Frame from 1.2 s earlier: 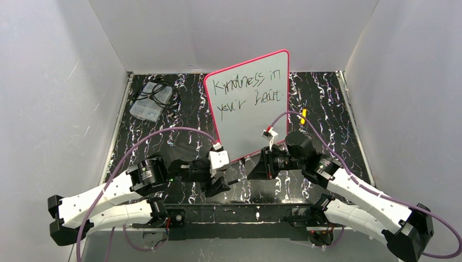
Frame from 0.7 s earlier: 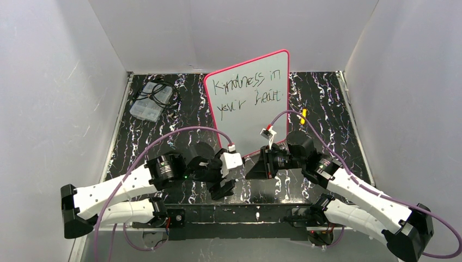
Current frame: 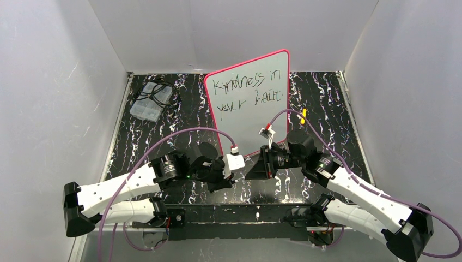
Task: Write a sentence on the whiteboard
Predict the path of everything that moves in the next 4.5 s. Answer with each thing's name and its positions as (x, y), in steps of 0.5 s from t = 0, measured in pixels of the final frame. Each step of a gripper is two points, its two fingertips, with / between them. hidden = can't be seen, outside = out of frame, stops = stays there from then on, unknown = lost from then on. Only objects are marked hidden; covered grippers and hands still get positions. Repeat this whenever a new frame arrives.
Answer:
white marker with black cap: (245, 178) (244, 179) (238, 179) (235, 179) (232, 175) (224, 167) (202, 155) (191, 149) stops
robot's left gripper: (232, 186)/(232, 186) (232, 187)/(232, 187) (226, 190)/(226, 190) (224, 190)/(224, 191) (226, 187)/(226, 188) (217, 183)/(218, 184) (201, 168)/(201, 168) (189, 161)/(198, 158) (170, 129)/(189, 122) (148, 121)/(171, 118)
robot's right gripper: (245, 177)/(246, 177) (243, 179)/(244, 178) (236, 183)/(237, 183) (233, 184)/(234, 183) (236, 180)/(238, 179) (260, 153)/(281, 150) (291, 126)/(313, 131) (307, 119)/(328, 127) (315, 114)/(338, 120) (321, 113)/(346, 118)

